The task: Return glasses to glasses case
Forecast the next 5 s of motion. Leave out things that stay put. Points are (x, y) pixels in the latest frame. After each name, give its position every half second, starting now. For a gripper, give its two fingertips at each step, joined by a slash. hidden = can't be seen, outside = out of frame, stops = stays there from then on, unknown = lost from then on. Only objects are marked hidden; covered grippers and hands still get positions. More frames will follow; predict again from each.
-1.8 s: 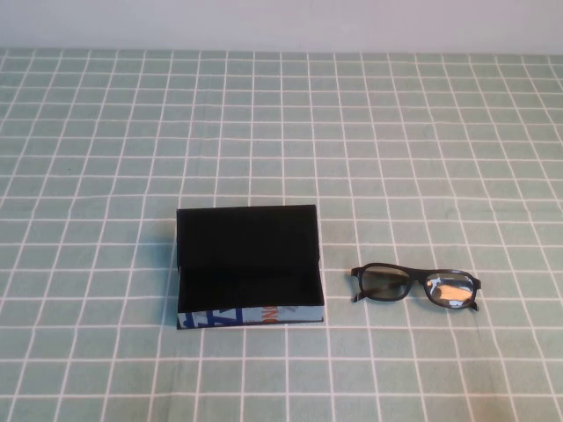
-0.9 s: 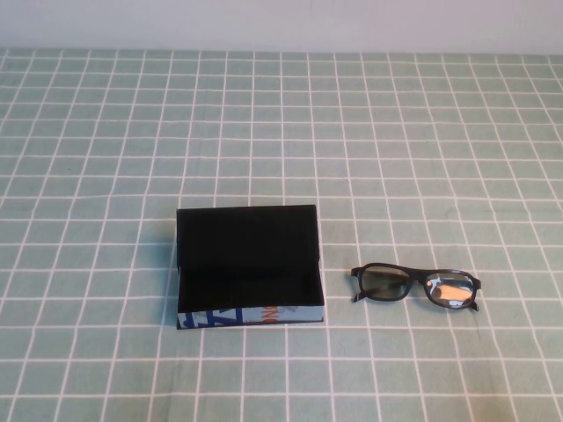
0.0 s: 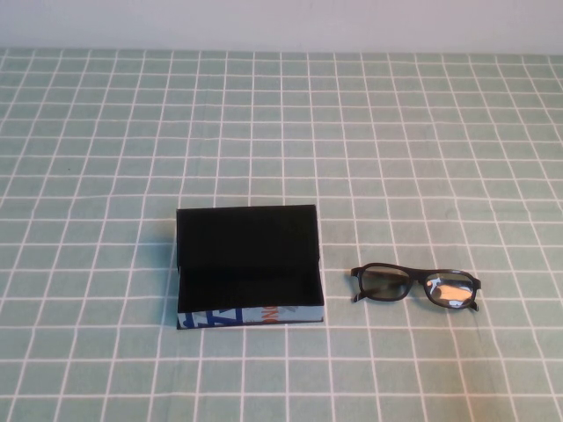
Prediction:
black-framed glasses: (416, 286) (416, 286) (416, 286) (416, 286) (416, 286) (416, 286) (416, 286) (419, 287) (407, 280) (337, 241) (286, 247)
robot's right gripper: outside outside outside outside (506, 202)/(506, 202) (415, 259)/(423, 243) (409, 280)/(419, 260) (404, 286)/(413, 270) (408, 275)/(409, 273) (363, 199)/(364, 197) (244, 257)/(244, 255)

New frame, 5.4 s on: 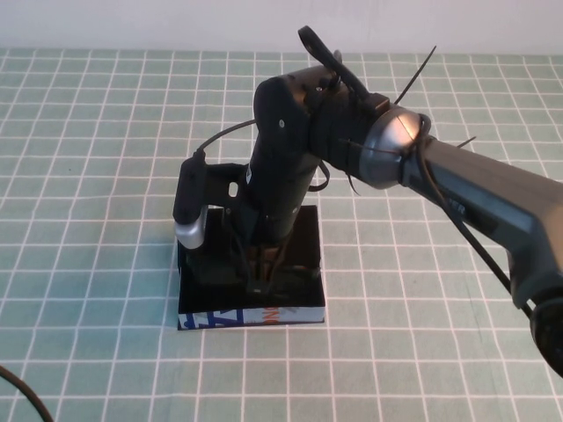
black-framed glasses: (254, 276) (252, 293) (252, 296) (252, 296) (252, 296) (252, 297) (252, 297) (252, 297) (252, 297) (250, 295) (249, 292)
black and blue glasses case: (250, 266) (251, 273) (251, 275) (251, 275) (251, 275) (252, 276) (252, 276) (252, 276) (252, 276) (250, 275) (246, 292)
robot's left gripper: outside outside (145, 310)/(145, 310) (233, 340)/(233, 340) (235, 328)/(235, 328) (243, 346)/(243, 346) (237, 345)/(237, 345) (237, 345)/(237, 345) stops
robot's right gripper: (245, 273)/(246, 267) (242, 215)/(243, 211) (285, 141)/(286, 141) (281, 184)/(281, 184) (279, 212)/(279, 212) (273, 214)/(273, 214) (267, 211)/(267, 211) (262, 181)/(262, 181) (268, 206)/(268, 206) (250, 209)/(250, 209) (240, 246)/(240, 246)

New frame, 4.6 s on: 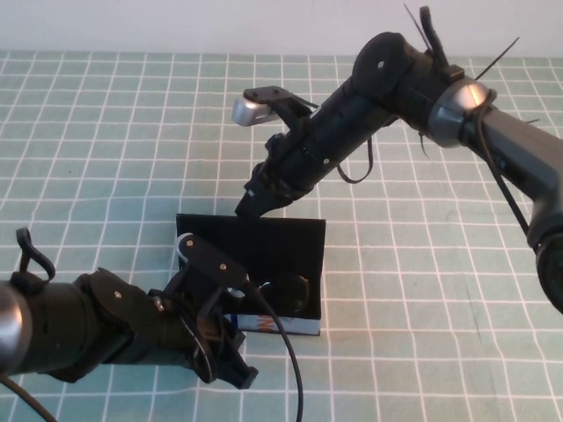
black and blue glasses case: (249, 274) (245, 296) stops
robot's left gripper: (236, 342)/(236, 342) (235, 341)/(235, 341) (249, 354)/(249, 354) (196, 355)/(196, 355) (100, 399)/(100, 399) outside outside outside outside outside outside
robot's right gripper: (243, 214)/(243, 214) (244, 254)/(244, 254) (246, 266)/(246, 266) (246, 272)/(246, 272) (255, 193)/(255, 193) (441, 40)/(441, 40) outside outside outside stops

